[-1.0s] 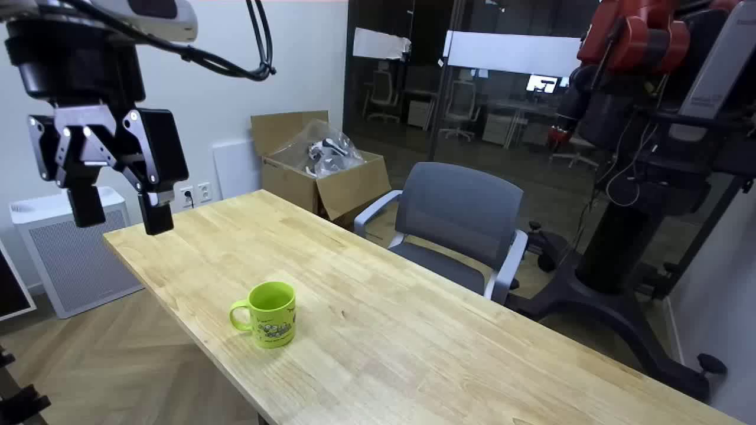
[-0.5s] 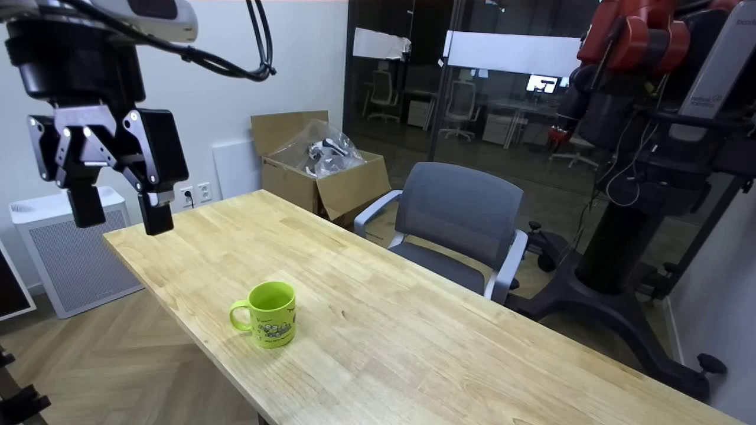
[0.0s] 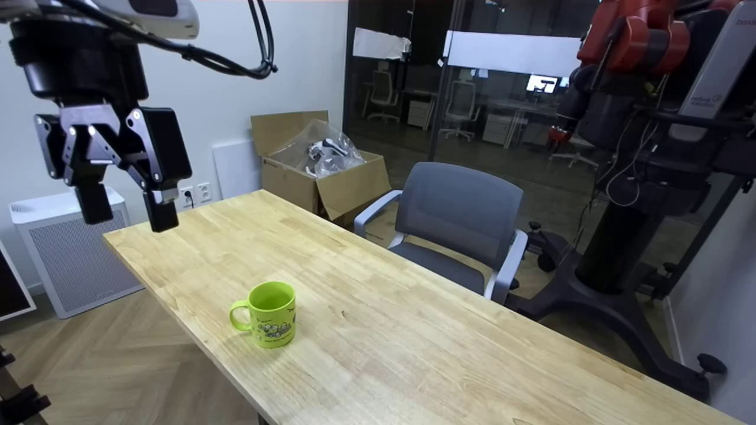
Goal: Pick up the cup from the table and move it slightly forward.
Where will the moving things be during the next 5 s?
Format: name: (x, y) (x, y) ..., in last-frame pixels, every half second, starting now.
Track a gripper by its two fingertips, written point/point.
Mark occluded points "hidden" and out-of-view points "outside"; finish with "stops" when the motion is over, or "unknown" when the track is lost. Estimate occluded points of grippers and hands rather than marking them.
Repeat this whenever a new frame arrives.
gripper: (168, 224)/(106, 218) (265, 179)/(214, 171) (311, 229)/(257, 216) (316, 238)/(260, 229) (328, 247)/(274, 249) (326, 254)/(273, 259) (307, 264)/(256, 270) (298, 282)/(248, 291) (301, 289)/(251, 298) (321, 289)/(272, 297) (324, 287)/(279, 294)

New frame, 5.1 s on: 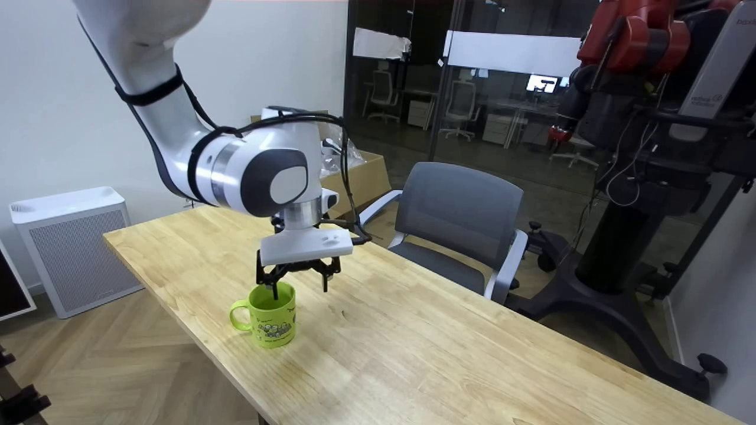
lime green printed mug: (268, 314) (269, 314) (275, 310) (277, 309) (288, 309) (324, 309) (352, 309) (355, 308) stops
gripper: (323, 288)/(278, 295) (315, 297)/(290, 301) (303, 300)/(298, 301) (303, 300)/(299, 301) (310, 302)/(306, 303) (353, 306)/(348, 306) (378, 311)/(373, 310) stops

